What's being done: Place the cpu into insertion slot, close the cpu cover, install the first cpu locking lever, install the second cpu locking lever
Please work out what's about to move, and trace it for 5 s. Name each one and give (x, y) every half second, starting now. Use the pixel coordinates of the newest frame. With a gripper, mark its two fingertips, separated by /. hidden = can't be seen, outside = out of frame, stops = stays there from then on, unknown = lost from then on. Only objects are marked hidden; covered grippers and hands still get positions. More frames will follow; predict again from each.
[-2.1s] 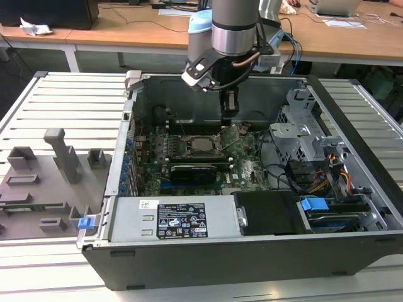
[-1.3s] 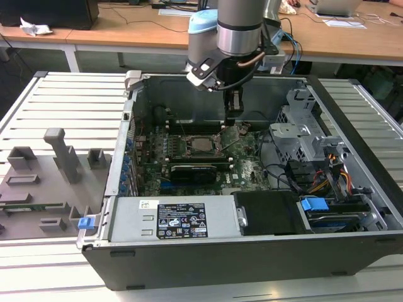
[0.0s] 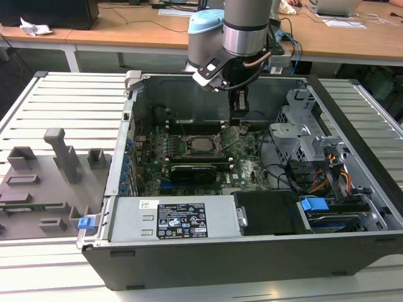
gripper: (234, 125)/(234, 125) (235, 125)/(235, 125) (238, 125)/(238, 125) (240, 125)/(240, 125) (241, 126)/(241, 126) (242, 128)/(242, 128) (245, 129)/(245, 129) (246, 130)/(246, 130) (246, 132)/(246, 132) (243, 133)/(243, 133) (242, 133)/(242, 133)

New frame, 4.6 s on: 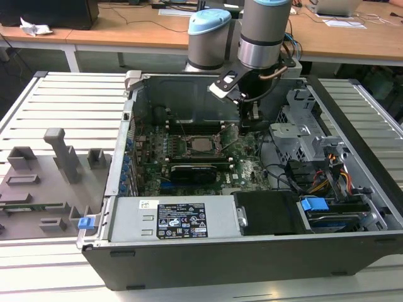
gripper: (243, 133)/(243, 133) (242, 133)/(242, 133) (240, 133)/(240, 133) (240, 133)/(240, 133) (239, 133)/(239, 133) (238, 133)/(238, 133) (237, 133)/(237, 132) (236, 133)/(236, 132) stops

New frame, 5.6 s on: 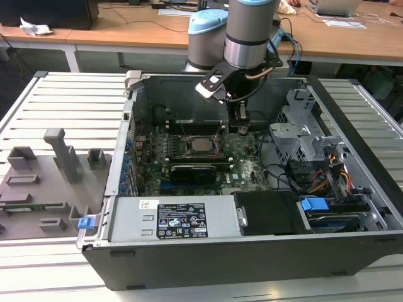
metal CPU socket cover: (220, 134) (220, 134) (220, 134) (219, 134) (219, 134) (219, 134) (218, 134) (217, 133) (217, 133) (216, 133) (211, 137)

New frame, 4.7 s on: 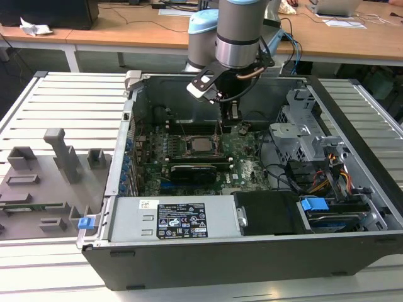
metal CPU socket cover: (216, 133) (208, 139) (202, 144) stops
gripper: (226, 133)/(226, 132) (225, 133)/(225, 133) (225, 133)/(225, 133) (224, 133)/(224, 133) (223, 133)/(223, 133) (222, 133)/(222, 133) (221, 133)/(221, 133) (220, 133)/(220, 133) (220, 133)/(220, 133) stops

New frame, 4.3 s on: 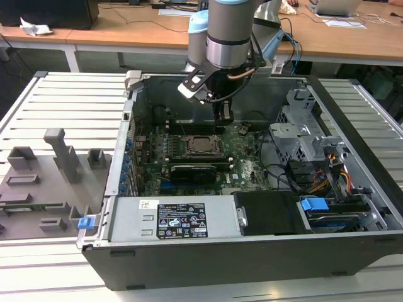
gripper: (219, 133)/(219, 133) (218, 133)/(217, 133) (216, 134)/(216, 134) (213, 134)/(213, 134) (205, 134)/(205, 134) (204, 134)/(204, 134) stops

